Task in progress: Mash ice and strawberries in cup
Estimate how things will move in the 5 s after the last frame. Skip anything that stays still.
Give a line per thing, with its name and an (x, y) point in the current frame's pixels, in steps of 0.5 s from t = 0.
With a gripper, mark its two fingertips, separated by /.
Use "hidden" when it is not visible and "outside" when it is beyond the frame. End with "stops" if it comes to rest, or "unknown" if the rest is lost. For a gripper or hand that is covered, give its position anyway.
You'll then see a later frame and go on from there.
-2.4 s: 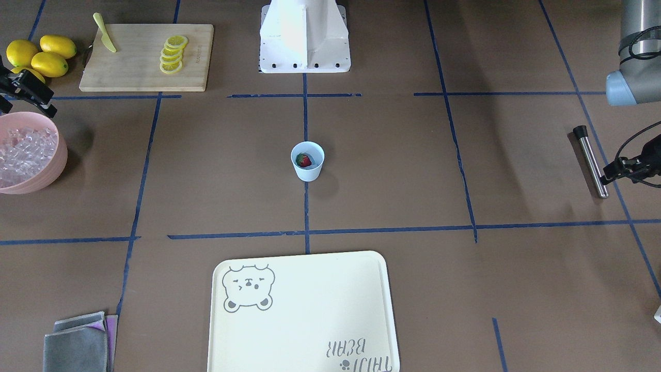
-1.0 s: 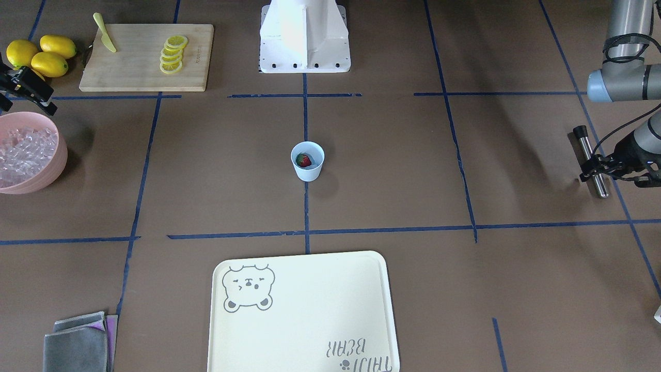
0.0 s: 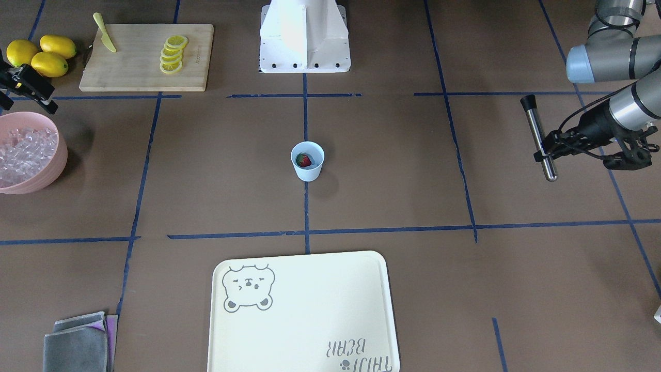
steel muddler with black tip: (539, 137) (462, 134) (385, 131) (309, 127) (303, 129) (304, 130) (302, 127) (299, 130) (295, 137) (292, 126) (289, 115)
robot's left gripper: (545, 161)/(536, 160) (445, 152)/(435, 150) (342, 137)/(331, 131) (301, 142)/(290, 133) (301, 142)/(289, 133) (305, 135)/(293, 127) (301, 127)/(289, 120) (298, 129)/(286, 123) (294, 140)/(282, 134) (298, 148)/(287, 142) (290, 126)/(278, 119)

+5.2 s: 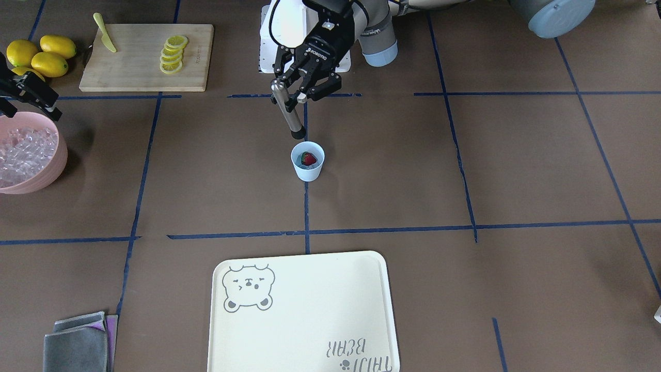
steel muddler with black tip: (288, 111) (315, 110) (342, 109) (419, 133) (517, 146) (574, 148) (585, 151) (594, 154) stops
robot's left gripper: (285, 109)/(273, 102) (289, 77)/(276, 72) (335, 109)/(322, 105) (417, 159)/(404, 154) (538, 167)/(524, 166) (592, 170)/(580, 171) (600, 174)/(589, 175) (602, 171)/(592, 172) (602, 174)/(592, 175) stops

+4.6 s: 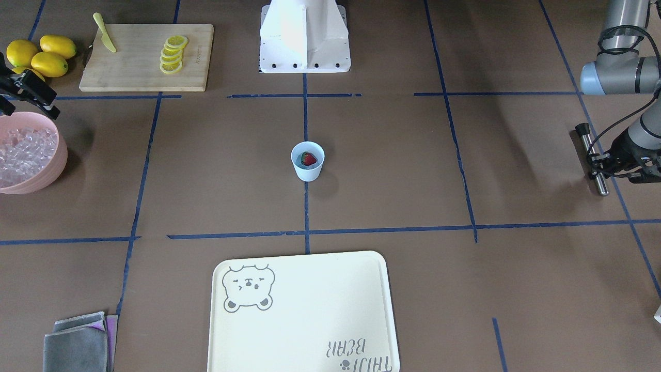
robot's left gripper: (602, 176)/(591, 177) (608, 175)/(586, 176) (615, 165)/(583, 164) (644, 149)/(613, 145) outside/(636, 123) outside/(660, 103) outside outside outside outside/(660, 93) outside
robot's right gripper: (55, 116)/(14, 113) (56, 115)/(14, 113) (43, 108)/(1, 105) outside outside outside outside outside outside stops

